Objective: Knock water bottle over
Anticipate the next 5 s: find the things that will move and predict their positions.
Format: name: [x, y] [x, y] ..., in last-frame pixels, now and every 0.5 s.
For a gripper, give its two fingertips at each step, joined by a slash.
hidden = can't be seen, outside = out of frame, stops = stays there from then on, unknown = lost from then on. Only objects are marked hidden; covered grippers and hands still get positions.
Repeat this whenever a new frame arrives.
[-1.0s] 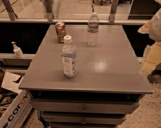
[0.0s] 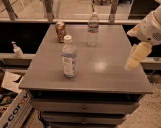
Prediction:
robot gripper with yellow fingers: [127, 69]/[128, 33] [119, 60]/[123, 30] [111, 49]/[118, 24] [110, 50]/[117, 26] [108, 54]/[117, 32] [108, 51]/[119, 31] [105, 46]/[117, 26] [101, 43]/[113, 23] [95, 40]/[107, 22] [90, 38]/[101, 20] [87, 39]/[98, 21]

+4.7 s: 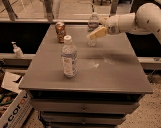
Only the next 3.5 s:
clear water bottle with red and blue label: [93, 30] [90, 33] [87, 35] [91, 42] [96, 50] [97, 54] [94, 52] [90, 51]
robot gripper with yellow fingers: [88, 38]/[100, 20] [86, 39]/[97, 21] [84, 40]/[94, 22] [86, 43]/[96, 24] [89, 46]/[99, 27] [93, 47]/[103, 28] [100, 47]/[109, 28] [107, 47]/[116, 28]

